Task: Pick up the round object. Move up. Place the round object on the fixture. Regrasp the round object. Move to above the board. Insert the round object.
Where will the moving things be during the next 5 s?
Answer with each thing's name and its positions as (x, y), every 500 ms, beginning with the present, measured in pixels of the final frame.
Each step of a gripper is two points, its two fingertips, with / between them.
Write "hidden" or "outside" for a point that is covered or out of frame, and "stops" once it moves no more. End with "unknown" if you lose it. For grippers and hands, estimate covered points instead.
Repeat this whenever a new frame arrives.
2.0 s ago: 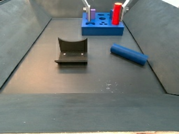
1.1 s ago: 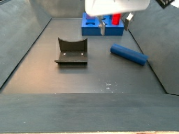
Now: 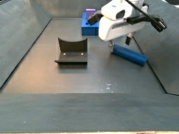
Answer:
blue cylinder: (129, 55) (129, 55) (128, 55) (129, 55) (130, 51) (132, 44) (135, 34) (139, 23) (136, 15) (119, 21) (105, 23)
gripper: (112, 51)/(126, 45) (114, 56)/(128, 49) (117, 54)/(123, 51) (118, 55)/(124, 52) (118, 51)/(124, 48) (120, 42)/(126, 39) (122, 33)/(128, 31) (125, 21)/(132, 19) (118, 18)/(127, 17) (106, 20)/(115, 21) (96, 22)/(105, 23)

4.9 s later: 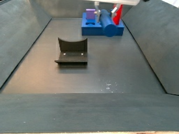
blue cylinder: (108, 23) (96, 22) (87, 20) (78, 18) (73, 16) (74, 16) (74, 30) (74, 40) (74, 41) stops
gripper: (98, 22)/(107, 23) (87, 19)/(96, 20) (77, 11)/(87, 11) (68, 10)/(78, 10) (68, 8)/(79, 8) (69, 8)/(79, 7) (69, 22)/(79, 22) (64, 32)/(84, 32) (61, 19)/(83, 20) (59, 4)/(82, 4) outside

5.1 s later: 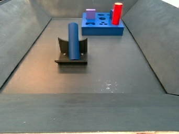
blue cylinder: (74, 41) (74, 41) (74, 41) (74, 41) (74, 41) (74, 41) (74, 41) (74, 41) (74, 41) (72, 36) (68, 23)
gripper: outside outside outside outside outside outside outside (61, 17)/(83, 15) (63, 30)/(83, 28) (67, 28)/(76, 28) (63, 12)/(73, 12)

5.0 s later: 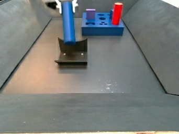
blue cylinder: (68, 23) (65, 7) (61, 0) hidden hidden hidden hidden hidden hidden (97, 0) (97, 0)
gripper: (63, 12)/(73, 12) outside outside outside outside outside outside outside outside outside outside

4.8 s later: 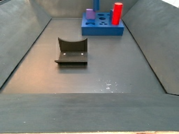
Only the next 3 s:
blue cylinder: (97, 0) (98, 0) (100, 0) (102, 4) (103, 5) (102, 9) (101, 12)
gripper: outside outside outside outside outside outside (97, 6)/(104, 6)

